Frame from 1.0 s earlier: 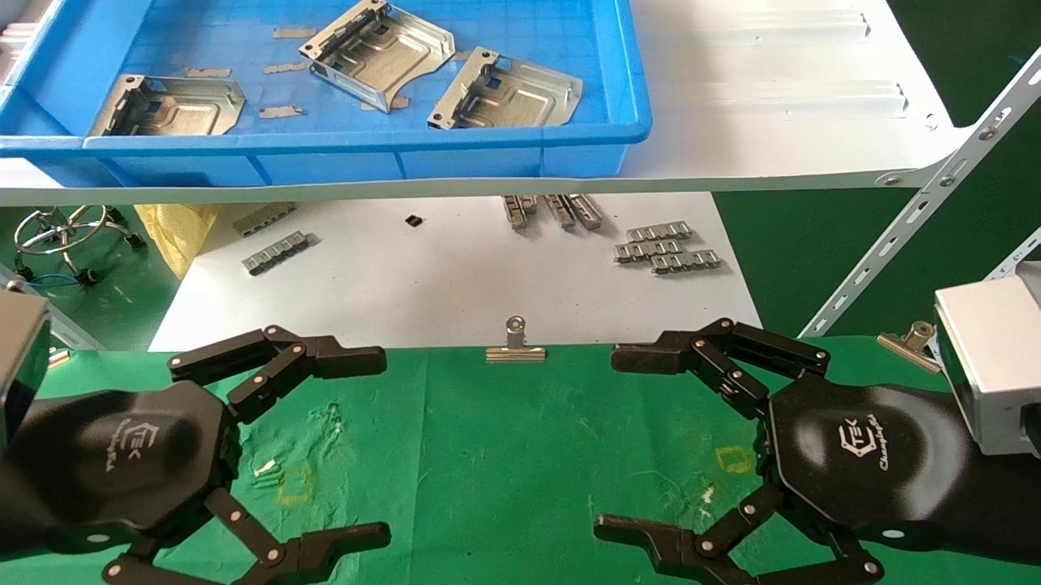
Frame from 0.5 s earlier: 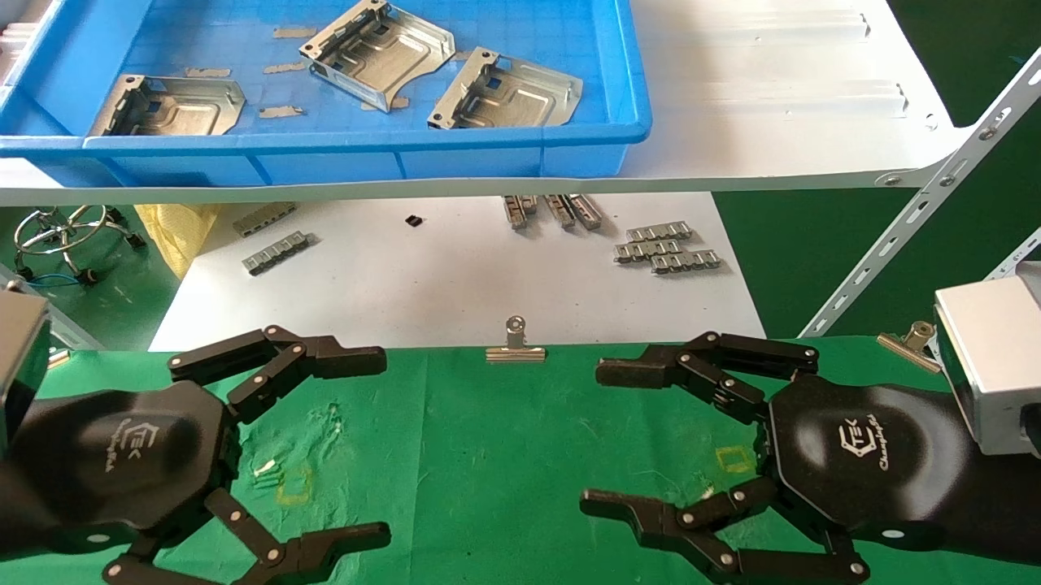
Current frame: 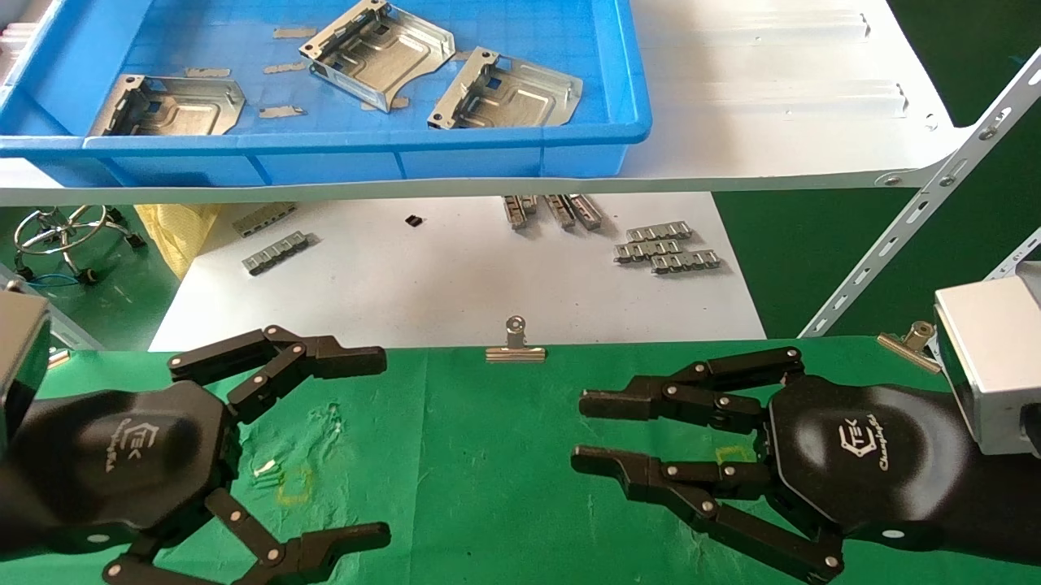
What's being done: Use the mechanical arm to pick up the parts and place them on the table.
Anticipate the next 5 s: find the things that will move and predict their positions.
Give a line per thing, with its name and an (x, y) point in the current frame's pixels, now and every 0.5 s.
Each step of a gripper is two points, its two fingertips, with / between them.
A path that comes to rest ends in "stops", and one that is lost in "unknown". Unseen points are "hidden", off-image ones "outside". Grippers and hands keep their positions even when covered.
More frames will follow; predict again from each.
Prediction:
stamped metal bracket: (379, 54) (379, 54) (379, 54) (381, 54) (394, 52) (413, 50) (432, 48) (429, 158) (352, 387) (304, 481) (293, 479)
left gripper: (385, 359)/(390, 533) (369, 273)/(384, 431) (388, 85)/(385, 142) (393, 21)/(385, 33) (401, 24)/(394, 32) (415, 15)/(411, 23) (430, 7)/(428, 15) (453, 98)/(454, 107) (401, 336)/(402, 343) (345, 443)/(344, 449) (322, 450)/(320, 457)
right gripper: (579, 403)/(571, 458) (577, 421)/(574, 435) (577, 421)/(574, 435) (577, 421)/(574, 435) (583, 408)/(577, 453) (593, 387)/(582, 481) (603, 367)/(586, 509) (612, 357)/(594, 526) stops

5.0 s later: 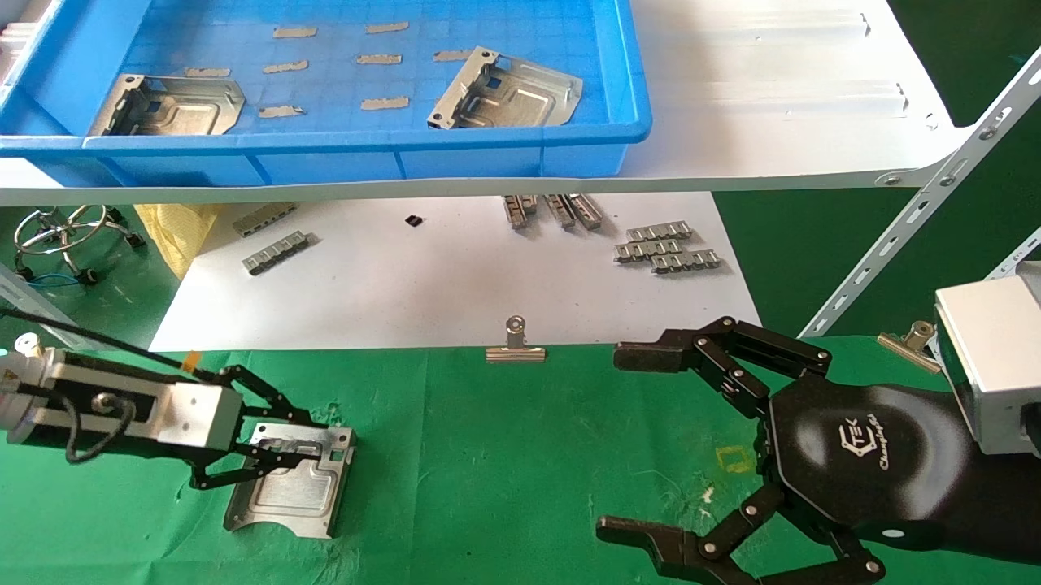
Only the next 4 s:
left gripper: (322, 450)/(320, 457) (327, 318)/(337, 377) (312, 278)/(337, 354) (324, 267)/(352, 357) (347, 279)/(370, 385) (367, 310)/(381, 444) (386, 366)/(389, 545) (389, 370)/(390, 552) (387, 364)/(390, 541)

